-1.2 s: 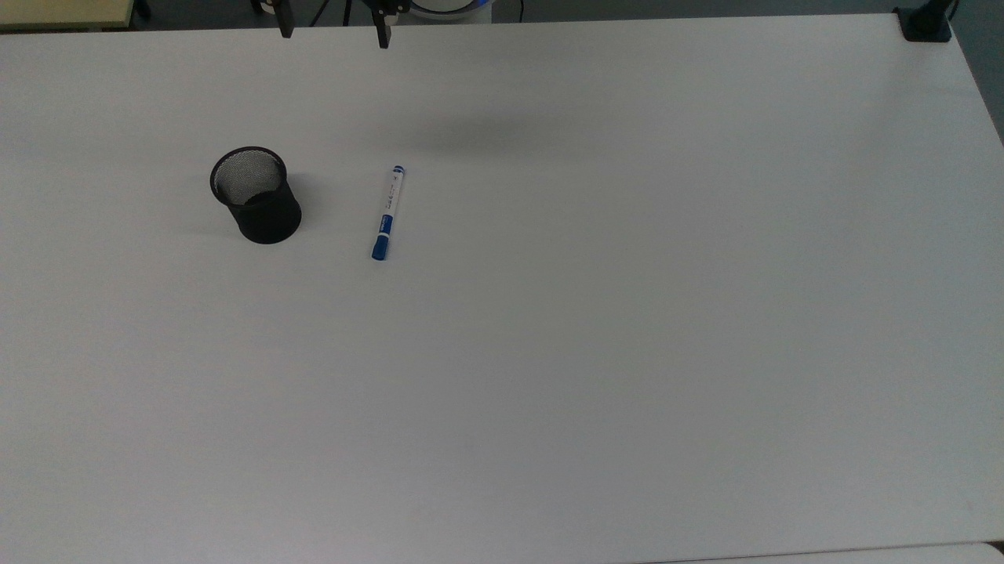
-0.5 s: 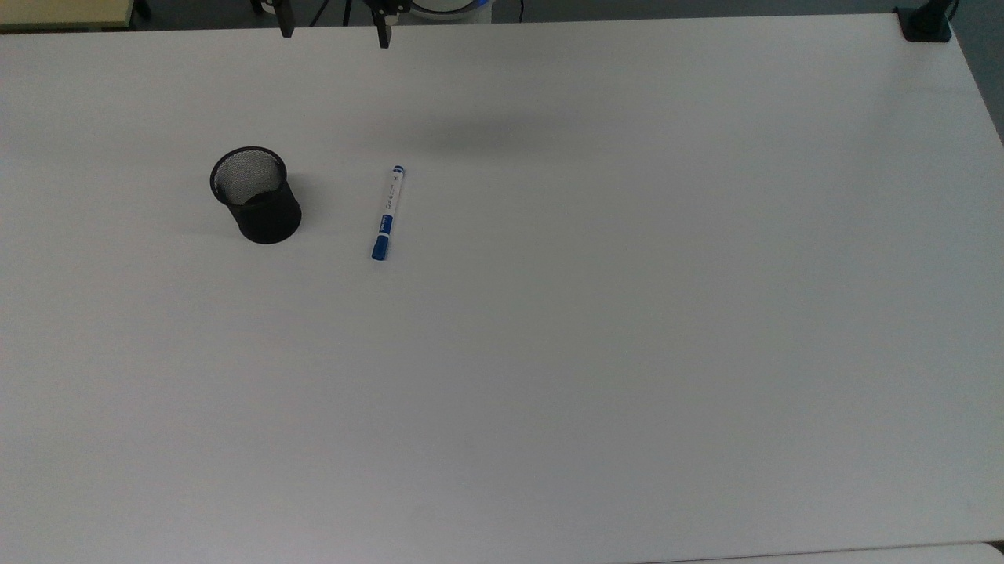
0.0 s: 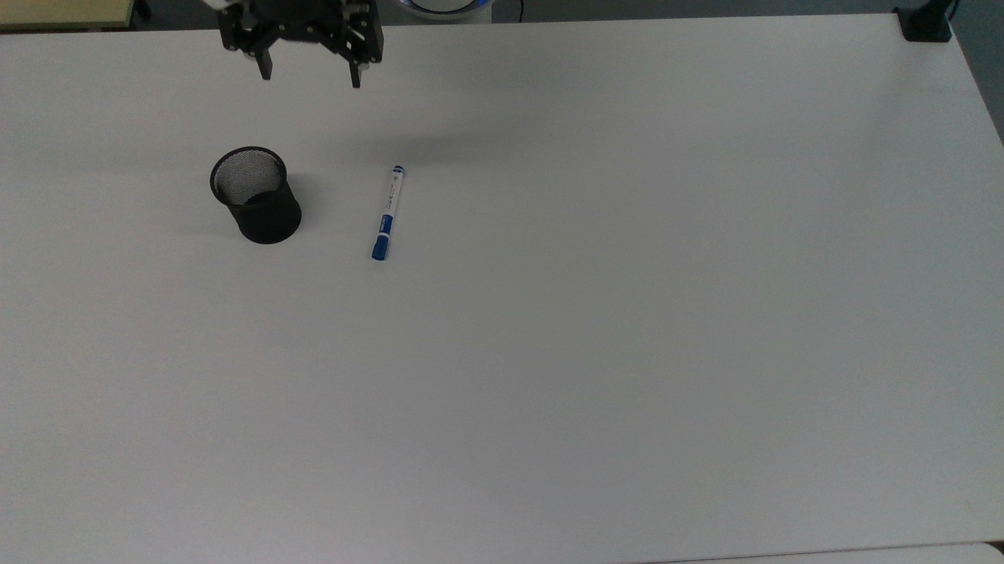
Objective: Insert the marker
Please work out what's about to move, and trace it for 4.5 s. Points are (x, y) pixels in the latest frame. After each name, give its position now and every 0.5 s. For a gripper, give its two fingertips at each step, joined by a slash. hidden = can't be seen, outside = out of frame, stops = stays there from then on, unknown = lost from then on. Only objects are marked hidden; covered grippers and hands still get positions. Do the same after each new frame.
blue and white marker: (389, 213) (389, 213) (389, 213) (372, 199) (318, 173) (224, 155) (228, 184) (244, 189) (264, 202) (264, 202)
black robot gripper: (267, 78)/(356, 86) (295, 176)/(373, 191) (331, 222)/(397, 237) (333, 229)/(370, 238) (283, 208)/(299, 215) (179, 177)/(198, 183) (184, 199)/(203, 206) (186, 193)/(217, 202) (151, 156)/(228, 177) (146, 89)/(224, 125)

